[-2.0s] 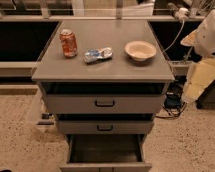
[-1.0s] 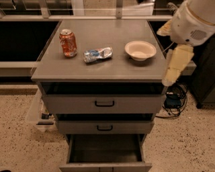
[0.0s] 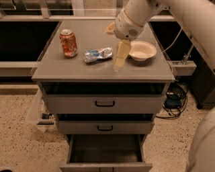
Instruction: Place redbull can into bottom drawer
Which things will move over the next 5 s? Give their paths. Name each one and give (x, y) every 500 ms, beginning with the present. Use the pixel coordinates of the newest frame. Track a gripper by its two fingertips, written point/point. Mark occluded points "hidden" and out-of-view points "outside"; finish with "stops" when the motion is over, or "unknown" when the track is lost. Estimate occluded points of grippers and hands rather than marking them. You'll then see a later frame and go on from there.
blue and silver Red Bull can: (98, 55) (98, 55) (98, 55) (98, 55) (98, 55) (98, 55) (97, 55) (95, 57) (94, 58) stops
robot gripper with yellow fingers: (116, 70)/(105, 32) (109, 69)/(99, 34) (112, 70)/(103, 35) (114, 66)/(107, 31) (113, 60)/(106, 27) (108, 63)/(102, 31) (102, 71)/(99, 41) (101, 69)/(97, 46) (100, 68)/(97, 49) (99, 67)/(97, 51) (98, 66)/(98, 51)

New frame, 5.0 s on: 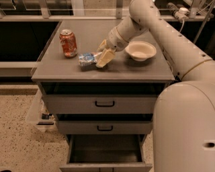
blue and silver Red Bull can: (93, 58) (99, 57) (110, 49) (111, 58) (122, 83) (122, 92) (127, 106) (129, 121) (132, 123) (133, 125) (128, 130)
robot gripper with yellow fingers: (98, 66)/(98, 51) (104, 66)/(106, 50) (115, 62)/(121, 44) (114, 75)/(124, 56) (122, 98)/(134, 82) (122, 108)/(134, 92) (125, 120)/(137, 107) (126, 134)/(138, 124) (128, 135)/(141, 127) (129, 136)/(141, 128) (124, 141)/(135, 134)

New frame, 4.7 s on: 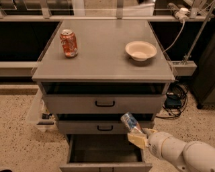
blue and silver Red Bull can: (133, 125) (125, 133) (118, 141) (119, 141) (123, 143) (122, 144) (121, 145) (120, 146) (121, 147) (121, 147) (121, 149)
robot gripper with yellow fingers: (129, 137)/(141, 129) (122, 143)/(133, 137) (115, 150)/(124, 145) (117, 150)/(125, 145) (121, 150)/(128, 147) (120, 150)/(127, 147) (119, 150)/(126, 147) (119, 151)/(125, 147) (119, 152)/(126, 148) stops

